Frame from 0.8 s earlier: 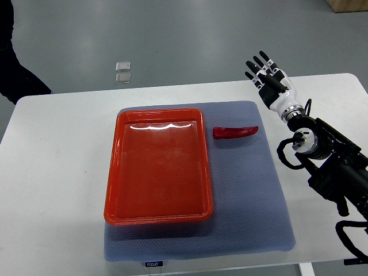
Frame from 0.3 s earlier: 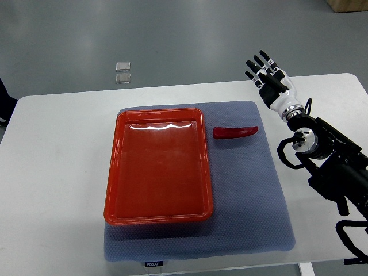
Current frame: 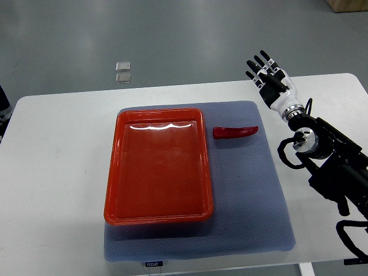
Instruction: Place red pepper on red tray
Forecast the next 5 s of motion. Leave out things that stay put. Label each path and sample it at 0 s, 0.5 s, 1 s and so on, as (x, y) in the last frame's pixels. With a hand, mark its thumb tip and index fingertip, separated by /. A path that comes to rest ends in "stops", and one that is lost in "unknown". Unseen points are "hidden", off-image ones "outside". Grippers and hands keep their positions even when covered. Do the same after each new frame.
red pepper: (235, 132) (235, 132) (235, 132) (235, 132) (235, 132) (235, 132) (235, 132) (235, 133) (228, 121) (218, 101) (176, 106)
five-fingered robot hand: (248, 63)/(262, 52) (250, 61)/(264, 50) (248, 55)/(262, 43) (237, 60)/(248, 33) (238, 94)/(236, 65) (240, 127)/(224, 98) (242, 142)/(223, 115) (237, 142)/(223, 122) (228, 130)/(216, 113) (218, 110)/(208, 93) (179, 114)/(167, 98)

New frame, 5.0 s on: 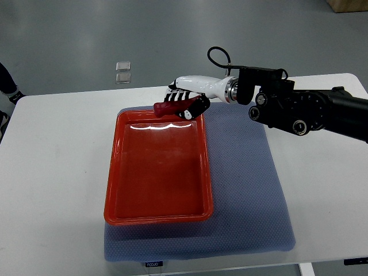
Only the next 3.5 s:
red pepper: (175, 106) (164, 138) (152, 170) (150, 176) stops
five-fingered robot hand: (178, 114)/(166, 99) (165, 143)/(146, 121) (153, 171)/(126, 143) (182, 130)/(169, 103) (221, 71)/(227, 49) (256, 42)/(271, 34) (253, 56)/(266, 49) (251, 66)/(266, 57)

